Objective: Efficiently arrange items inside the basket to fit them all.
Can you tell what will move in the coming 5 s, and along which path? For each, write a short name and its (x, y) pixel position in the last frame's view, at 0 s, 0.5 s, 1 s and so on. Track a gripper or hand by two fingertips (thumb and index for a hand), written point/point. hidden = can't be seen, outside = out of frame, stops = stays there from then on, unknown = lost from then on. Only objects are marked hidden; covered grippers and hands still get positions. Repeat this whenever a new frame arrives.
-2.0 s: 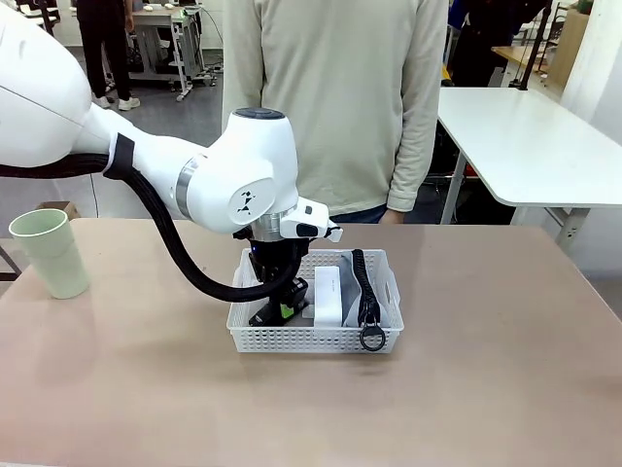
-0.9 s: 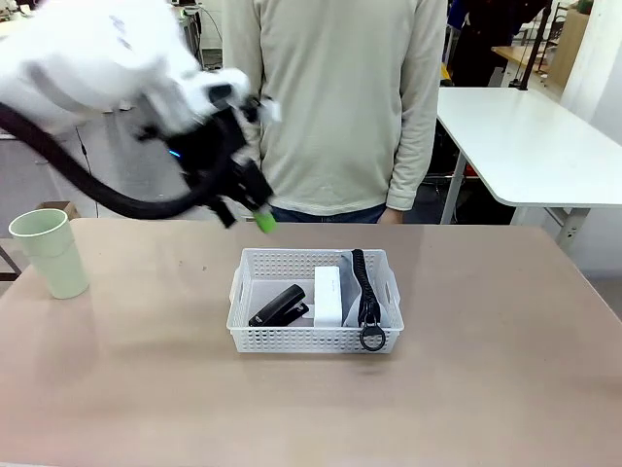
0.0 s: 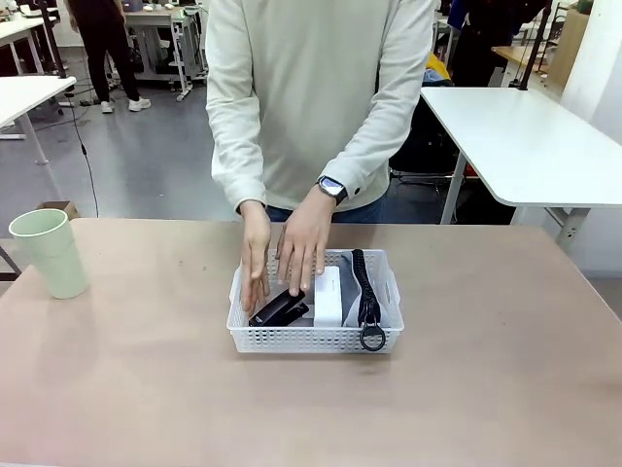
black stapler: (279, 309) (307, 306) stops
hand on the left: (264, 282)/(253, 311) (284, 273)/(295, 304) (275, 219)/(287, 241) outside outside outside outside outside outside outside outside
hand on the right: (278, 257)/(281, 282) (289, 245)/(299, 272) (300, 207)/(302, 230) outside outside outside outside outside outside outside outside
robot's left gripper: outside outside outside outside outside outside outside outside outside outside (2, 275)/outside

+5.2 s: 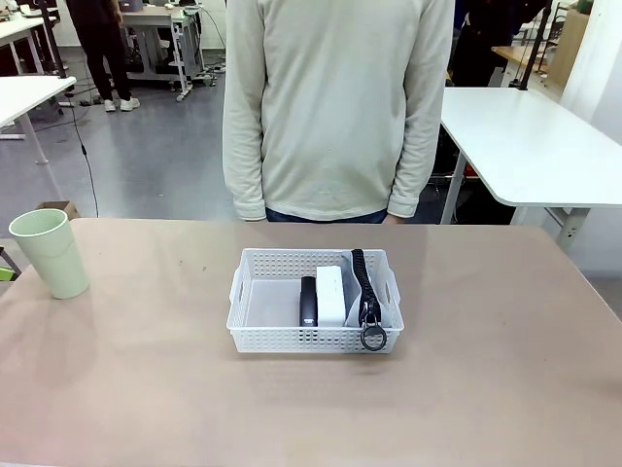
light green cup: (52, 254) (52, 254) (52, 254) (54, 254) (55, 254) (59, 254) (60, 254) (60, 254) (60, 254) (17, 218) hidden
robot's left gripper: (8, 276)/outside (29, 280)/(19, 257) (41, 294)/(38, 267) (44, 296)/(46, 266) (57, 297)/(63, 267) (69, 282)/(73, 253) (65, 264)/(70, 237) (68, 258)/(73, 237) (70, 256)/(73, 238) (19, 215)/(25, 203) outside

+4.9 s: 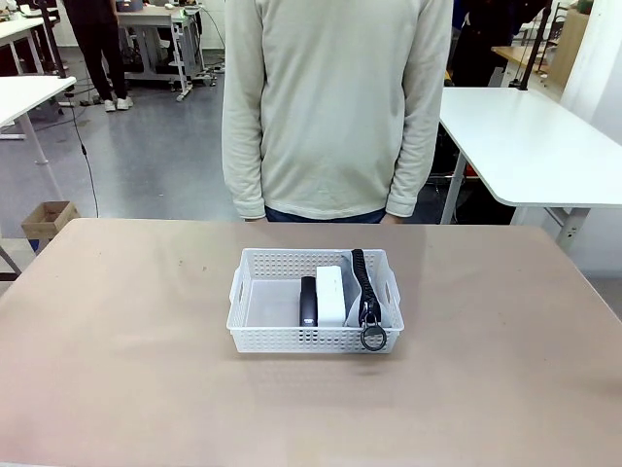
light green cup: hidden hidden hidden (67, 179) (194, 219) (200, 225) (270, 244) (271, 258) (271, 271) (271, 285) (273, 289)
robot's left gripper: outside outside outside (106, 180)/(117, 164) (218, 213)/(206, 206) (227, 219)/(209, 212) (300, 237)/(262, 234) (306, 246)/(263, 248) (300, 263)/(257, 265) (297, 276)/(254, 276) (298, 284)/(256, 283)

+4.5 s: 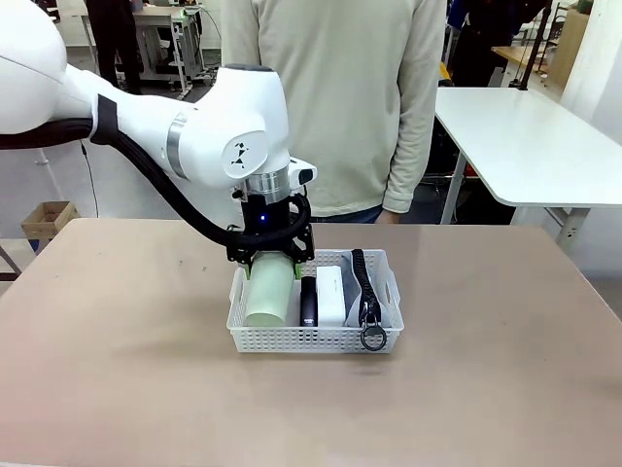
robot's left gripper: (297, 276)/(254, 276) (298, 284)/(256, 283) (300, 287)/(255, 286) (300, 285)/(254, 284) (300, 282)/(254, 281) (293, 231)/(247, 239) (157, 202)/(143, 239) (15, 224)/(46, 272) (20, 226)/(53, 273) stops

